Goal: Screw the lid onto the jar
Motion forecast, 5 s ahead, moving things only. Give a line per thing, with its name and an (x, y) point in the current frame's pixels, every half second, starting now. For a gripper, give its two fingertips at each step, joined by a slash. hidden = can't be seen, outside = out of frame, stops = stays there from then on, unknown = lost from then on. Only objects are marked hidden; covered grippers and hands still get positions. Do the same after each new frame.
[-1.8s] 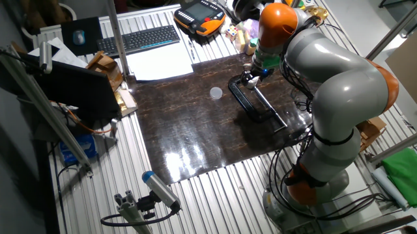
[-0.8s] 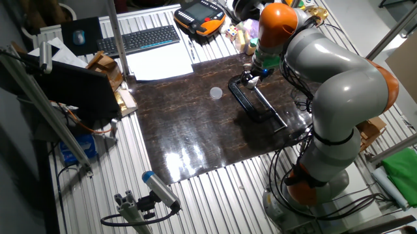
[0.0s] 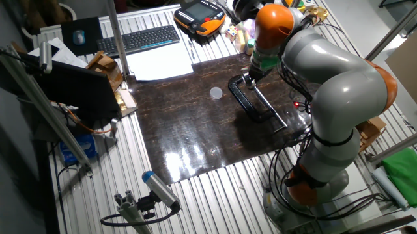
gripper: (248, 84)/(255, 82) (249, 84)/(249, 84) (243, 85)/(243, 85) (236, 87)/(236, 87) (230, 88)/(230, 88) (227, 89)/(227, 89) (225, 90)/(225, 90) stops

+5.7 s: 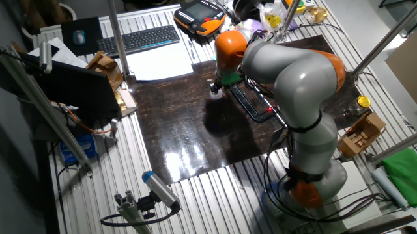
translucent round lid: (216, 93) (216, 93) (216, 93) (216, 93) (216, 93) (216, 93) (216, 93) (216, 92) (220, 89) (228, 84) (236, 81)
gripper: (216, 92)/(224, 90) (213, 93)/(222, 90) (209, 93)/(222, 90) (208, 93)/(223, 90) (207, 94)/(222, 90) (207, 94)/(222, 90) (208, 94)/(220, 91) (209, 94)/(220, 90) (212, 91)/(223, 87) (221, 84)/(233, 81) (230, 82)/(242, 78)

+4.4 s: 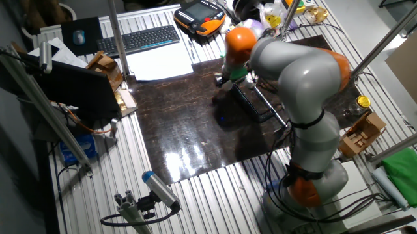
translucent round lid: (226, 84) (234, 82) (238, 80) (231, 84) (228, 83) (237, 80) (237, 80) (240, 77) (248, 76) (251, 75) (253, 74)
gripper: (217, 87)/(229, 83) (228, 82)/(239, 78) (231, 81)/(243, 78) (226, 84)/(238, 80) (220, 85)/(232, 81) (226, 82)/(238, 79) (229, 81)/(241, 78) (230, 81)/(242, 78) (238, 75)/(250, 72) (246, 74)/(257, 71) (246, 74)/(258, 71)

